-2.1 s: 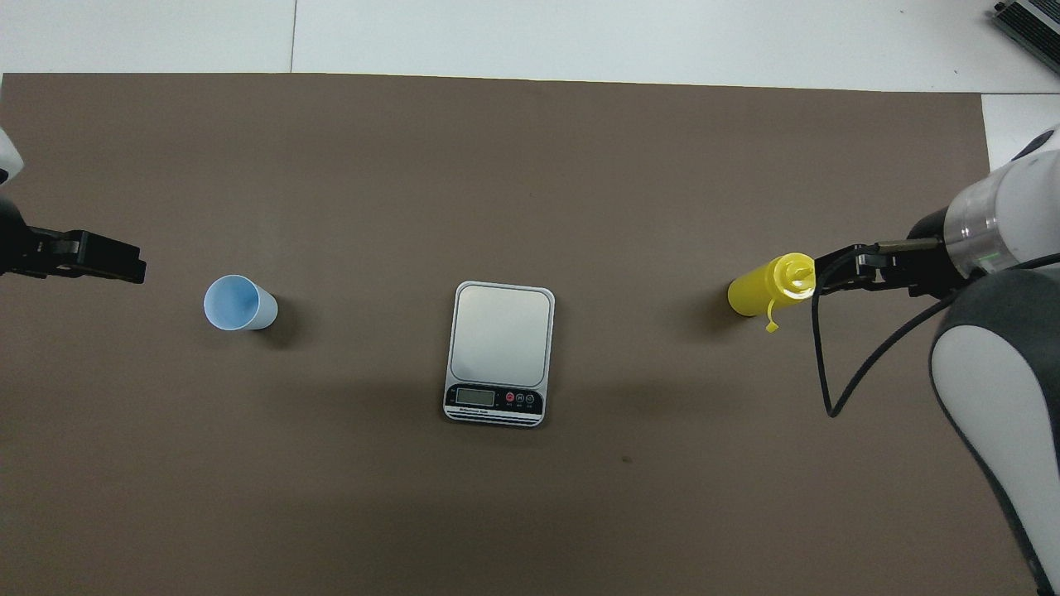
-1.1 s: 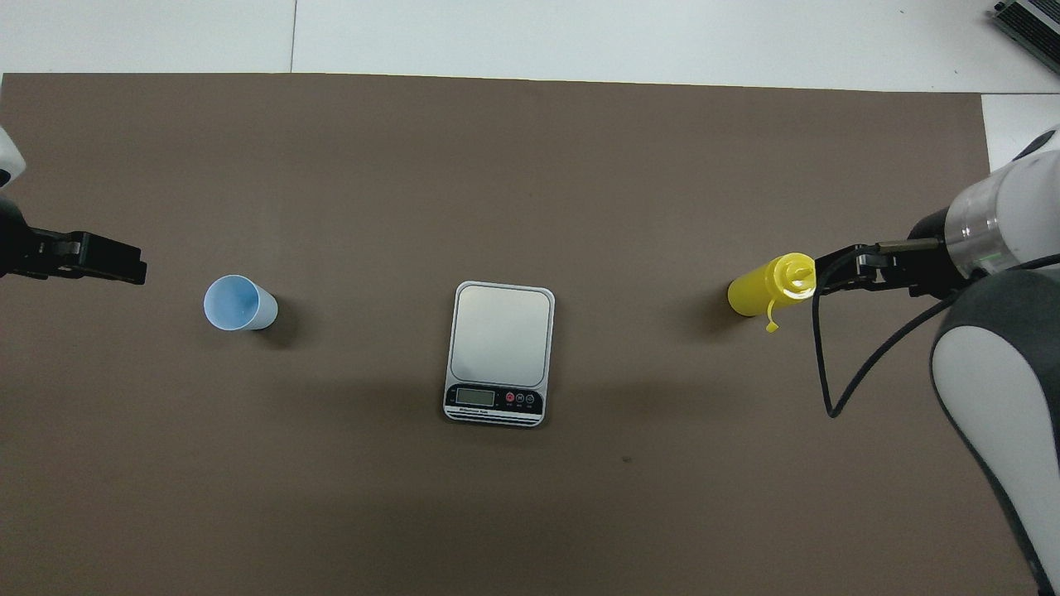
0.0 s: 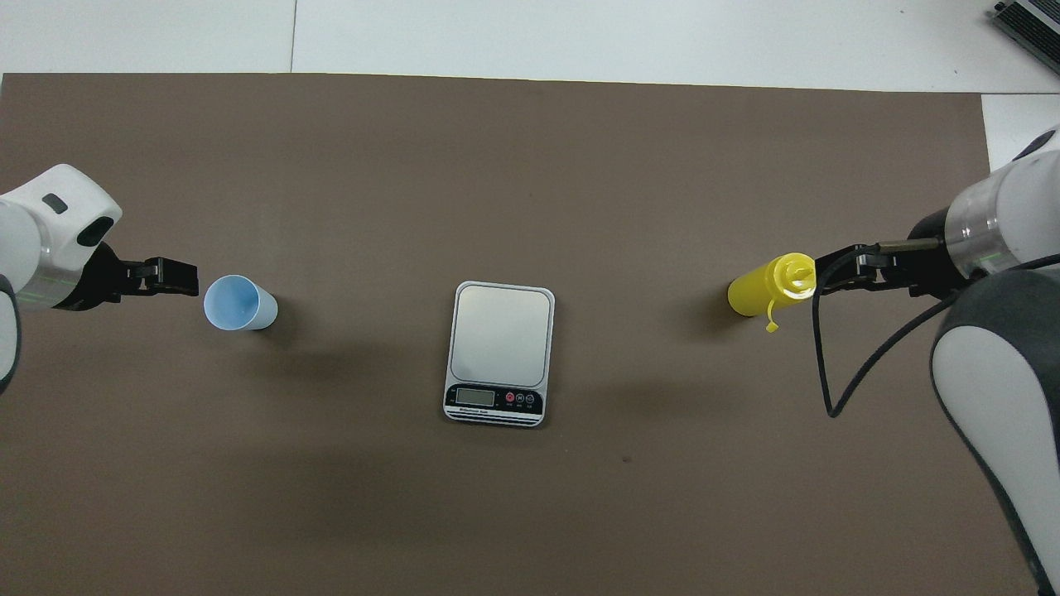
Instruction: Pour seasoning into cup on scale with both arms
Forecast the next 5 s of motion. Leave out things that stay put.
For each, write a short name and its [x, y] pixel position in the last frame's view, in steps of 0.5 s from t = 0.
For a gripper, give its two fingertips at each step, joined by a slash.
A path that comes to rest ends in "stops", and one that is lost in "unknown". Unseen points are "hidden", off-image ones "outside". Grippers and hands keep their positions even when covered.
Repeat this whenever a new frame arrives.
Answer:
light blue plastic cup: [240, 305] [240, 305] [240, 304] [237, 298] [224, 269] [288, 259] [436, 298] [498, 324] stops
robot's left gripper: [187, 284]/[113, 291] [221, 292]/[157, 306] [235, 298]/[182, 312] [220, 305]/[216, 306] [191, 272]/[189, 273] [265, 264]/[262, 265] [412, 302]/[410, 302] [473, 328]/[471, 328] [482, 321]/[480, 322] stops
robot's right gripper: [910, 285]/[825, 284] [910, 285]/[825, 284] [910, 285]/[825, 284] [910, 285]/[825, 284] [910, 285]/[825, 284] [911, 284]/[825, 282] [912, 278]/[827, 278] [911, 276]/[826, 276] [908, 274]/[824, 274] [912, 268]/[829, 279] [928, 254]/[853, 287]

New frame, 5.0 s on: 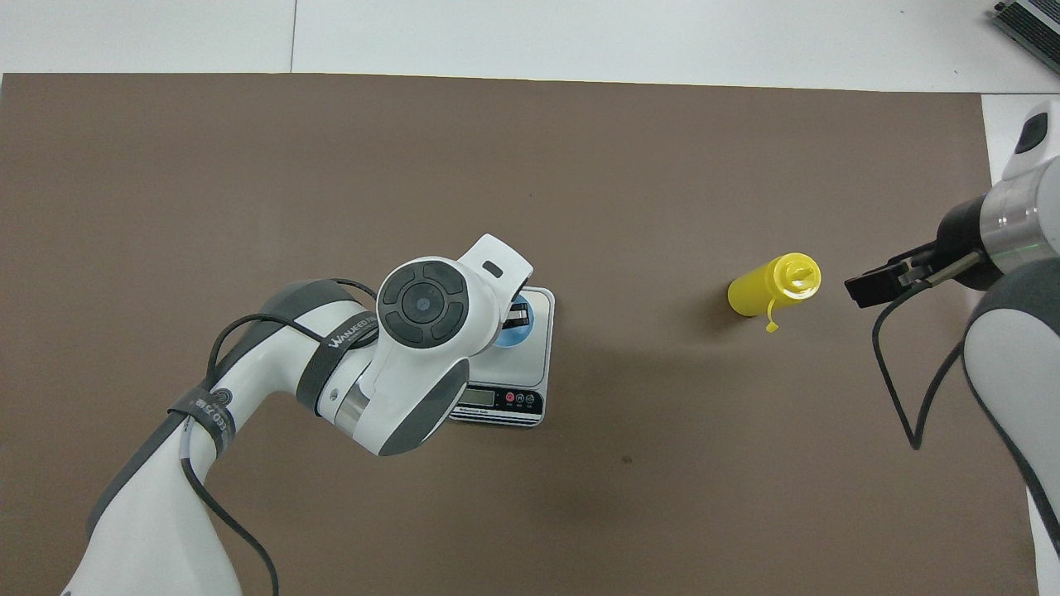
yellow squeeze bottle: [772, 285] [772, 285] [772, 285] [772, 285] [767, 282] [755, 279] [741, 277] [720, 271] [711, 270] [697, 272] [660, 277]
robot's left gripper: [487, 320]/[479, 321] [480, 299]/[418, 308] [360, 272]/[286, 279] [201, 283]/[115, 278] [140, 277]/[47, 274] [138, 274]/[45, 273] [149, 279]/[57, 278] stops
robot's right gripper: [928, 254]/[853, 287] [920, 239]/[874, 285] [890, 248]/[868, 302] [844, 252]/[829, 307] [788, 248]/[770, 302] [769, 254]/[749, 306] [745, 247]/[722, 299] [709, 253]/[694, 286] [691, 254]/[680, 283] [689, 255]/[682, 285] [666, 259]/[663, 290]

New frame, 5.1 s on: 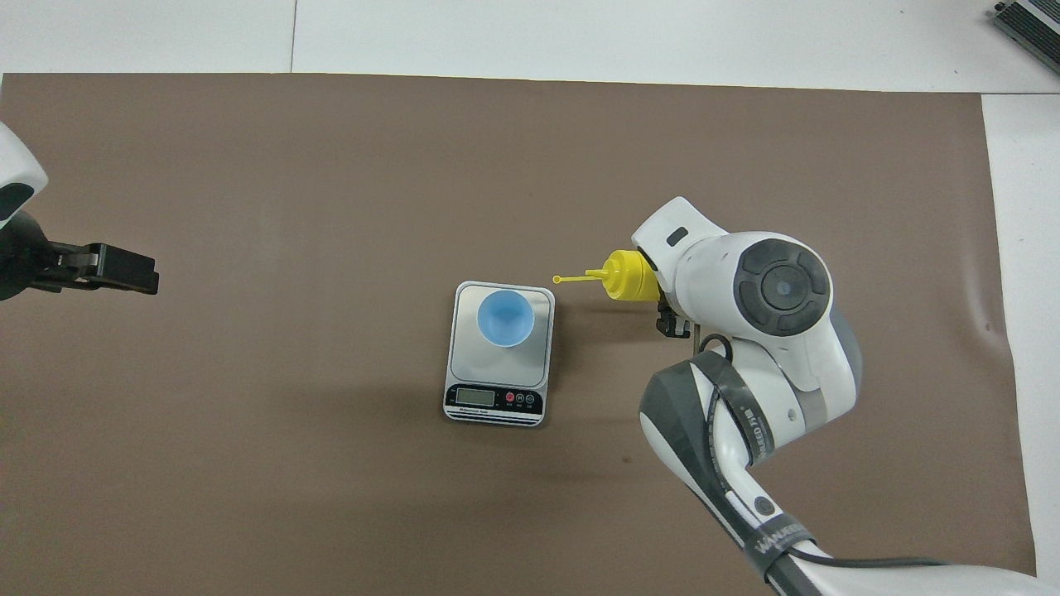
yellow squeeze bottle: [654, 278] [652, 278] [645, 280] [623, 287] [605, 291] [606, 287] [614, 277] [641, 269] [673, 253] [727, 234] [776, 234]
robot's right gripper: [664, 261]/[662, 292] [650, 264]/[653, 296] [629, 265]/[638, 296] [608, 275]/[619, 304] [594, 270]/[606, 299] [594, 269]/[607, 298] [606, 253]/[617, 282] [642, 250]/[642, 282] [674, 241]/[666, 272] [719, 224]/[713, 255] [768, 220]/[760, 249]

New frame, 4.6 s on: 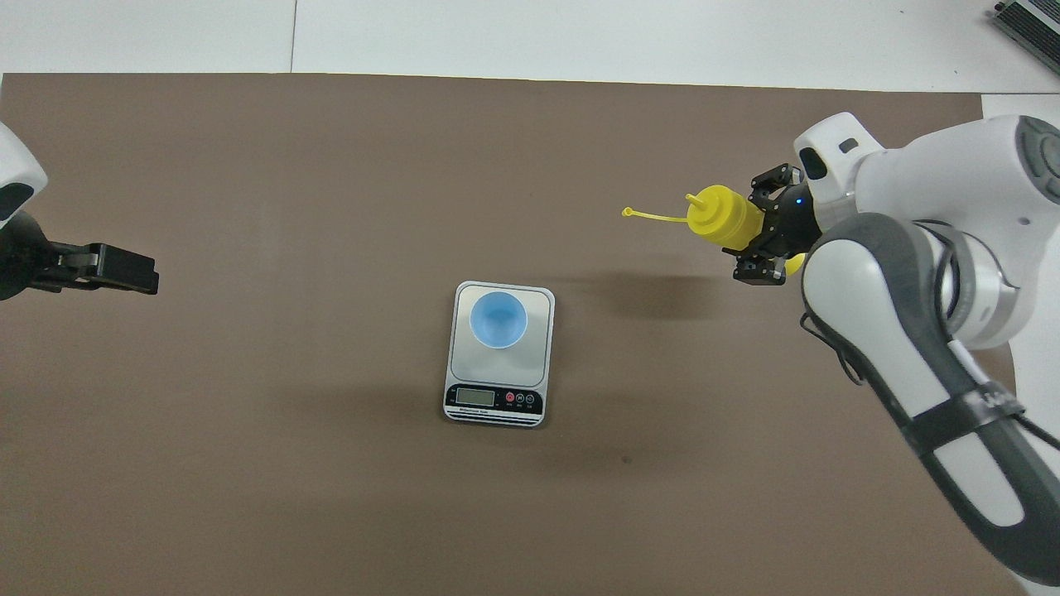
yellow squeeze bottle: [745, 228] [788, 237] [771, 255] [750, 274] [740, 284] [749, 295] stops
robot's right gripper: [736, 220]/[730, 250] [767, 227]/[759, 255] [738, 253]/[728, 279] [718, 267]/[707, 290] [735, 259]/[711, 308] [750, 265]/[726, 317] [793, 274]/[776, 332] [844, 240]/[834, 306] [830, 238]/[807, 305] [823, 231]/[768, 288] [863, 242]/[779, 251]

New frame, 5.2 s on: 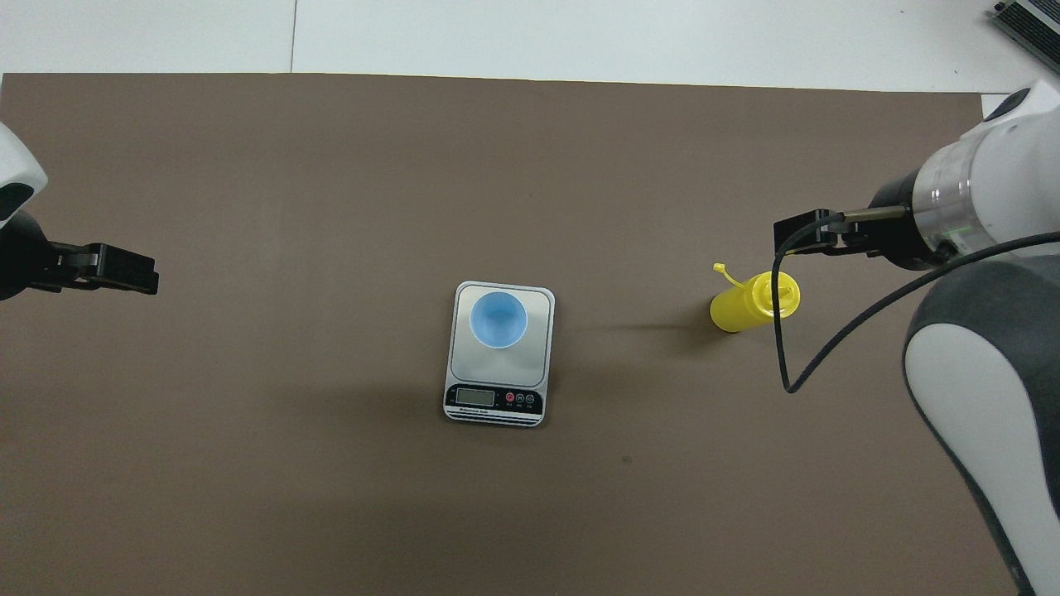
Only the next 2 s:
robot's right gripper: [875, 254]/[791, 249] [885, 289]/[801, 281] [901, 283]/[816, 272] [919, 281]/[832, 271] [920, 282]/[832, 273]

